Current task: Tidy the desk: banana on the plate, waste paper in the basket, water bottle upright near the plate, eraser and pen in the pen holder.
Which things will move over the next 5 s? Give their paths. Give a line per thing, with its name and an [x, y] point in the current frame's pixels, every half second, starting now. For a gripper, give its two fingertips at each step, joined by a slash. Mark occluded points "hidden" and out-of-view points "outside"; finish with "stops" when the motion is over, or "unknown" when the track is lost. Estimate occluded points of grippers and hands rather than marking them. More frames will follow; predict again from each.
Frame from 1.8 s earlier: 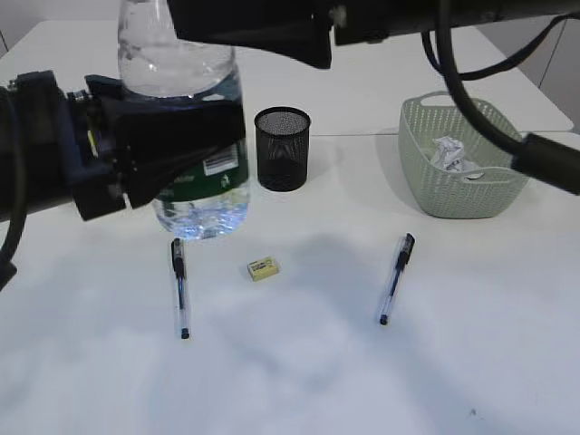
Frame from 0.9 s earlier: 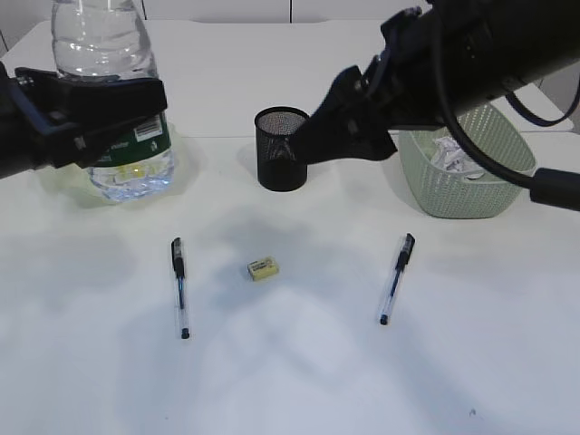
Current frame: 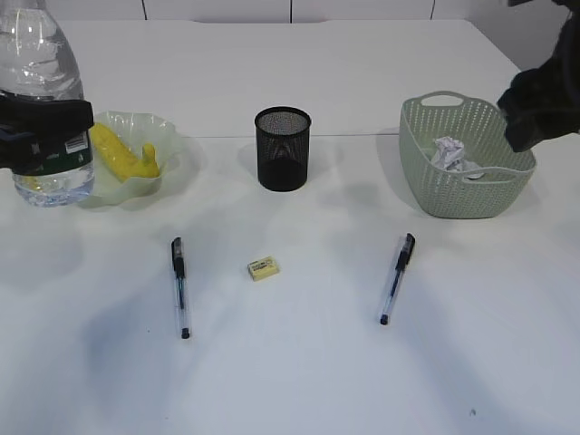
clear water bottle with green label: [41, 92] [42, 90] [61, 123] [80, 156] [98, 186] [112, 197] [114, 192] [109, 200] [107, 205] stops
robot's left gripper: [57, 106]/[85, 112] [54, 103]/[82, 108] [72, 99]/[99, 105] [91, 142]/[117, 148] [110, 190]/[134, 197] [124, 199]/[147, 206] [127, 195]/[150, 201] [121, 194]/[153, 203] [119, 175]/[155, 187] [106, 134]/[145, 148] [83, 84]/[126, 99]
robot's right gripper: [516, 141]/[563, 122] [569, 127]/outside stops

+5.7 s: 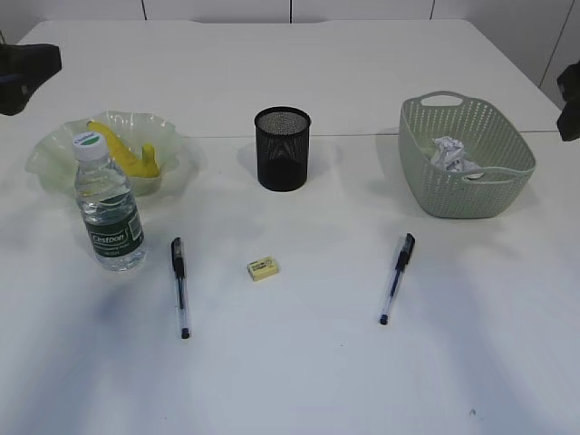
robot's left gripper: [1, 48]/[48, 56] outside/[22, 73] outside/[33, 96] outside/[33, 86] outside outside outside outside outside outside outside
robot's right gripper: [570, 129]/outside [570, 129]/outside [570, 129]/outside [571, 130]/outside [563, 143]/outside [499, 172]/[544, 161] [437, 165]/[477, 156] [349, 156]/[384, 148] [287, 172]/[319, 164] [269, 200]/[300, 190] [259, 225]/[289, 214]

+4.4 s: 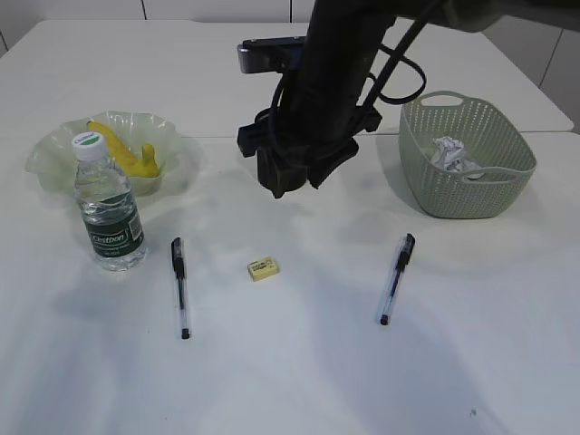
small yellow eraser: [263, 268] [263, 268] [263, 268] [263, 268] [263, 268] [263, 268] [263, 268] [265, 268] [262, 261] [255, 248] [244, 225]
robot's right gripper: [276, 191]/[307, 183] [261, 223]/[291, 212] [246, 239]/[275, 229] [246, 262]/[274, 250] [251, 276]/[279, 263] [252, 279]/[280, 266] [252, 279]/[280, 266] [254, 278]/[278, 267] [254, 277]/[273, 269] [246, 261]/[264, 253] [231, 230]/[250, 223]

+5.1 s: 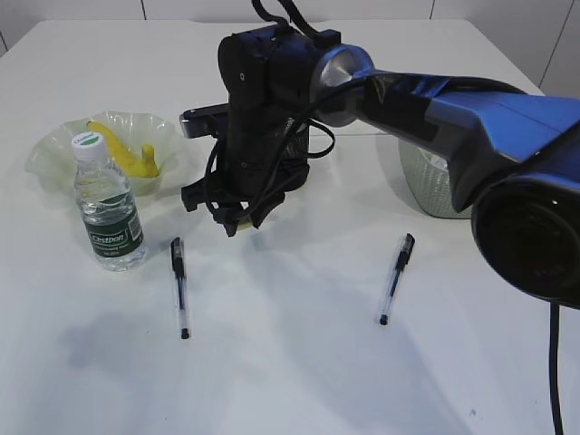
small yellow eraser: [242, 221] [264, 185] [272, 158] [281, 132] [289, 106] [287, 114] [285, 121] [284, 140] [284, 170] [285, 176] [285, 177]
robot's right gripper: [231, 229]/[250, 222] [259, 188]/[278, 181] [303, 128]/[322, 123] [292, 95]/[311, 91] [281, 107]/[299, 103] [274, 114]/[292, 110] [271, 118]/[288, 114] [267, 116]/[285, 112] [267, 117]/[289, 112] [271, 111]/[294, 106] [284, 100]/[308, 95]

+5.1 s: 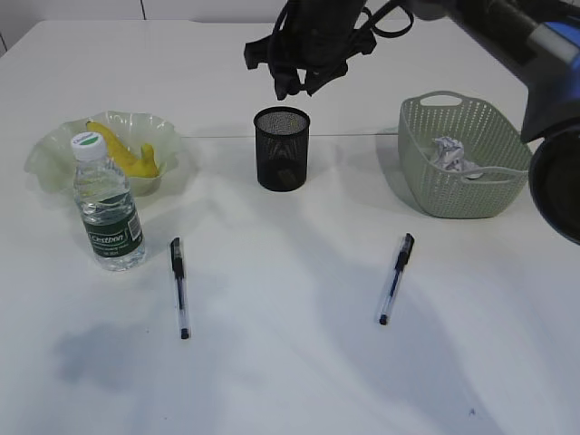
robot's left gripper: outside outside outside/[8, 286] outside/[22, 292] stops
robot's right gripper: [282, 92]/[307, 88] [287, 108]/[313, 104] [353, 206]/[380, 198] [403, 300]/[432, 290] [382, 262]/[413, 267] [384, 257]/[413, 264] [385, 265]/[413, 271] [386, 258]/[414, 264] [390, 250]/[416, 256] [388, 257]/[415, 263] [398, 259]/[404, 260]

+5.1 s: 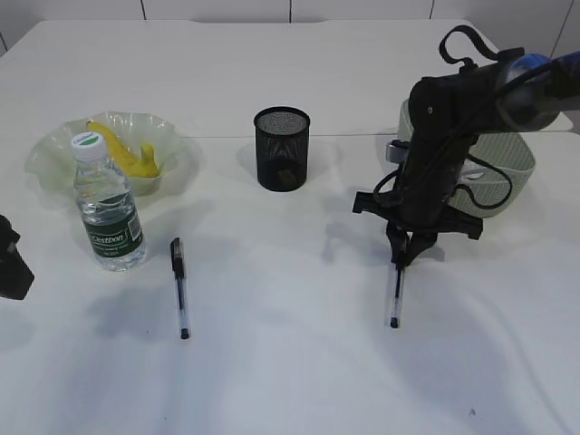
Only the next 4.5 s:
clear pen with black cap: [399, 280] [397, 248] [374, 167] [344, 105] [315, 78] [293, 63] [291, 78] [290, 96] [285, 134] [285, 134]
robot's right gripper: [399, 259]/[404, 260] [396, 239]/[400, 239] [373, 131]/[377, 132] [339, 64]/[343, 65] [309, 48]/[312, 48] [294, 47]/[297, 47] [292, 65]/[294, 65] [290, 67]/[295, 67] [287, 67]/[296, 67] [285, 63]/[296, 64]

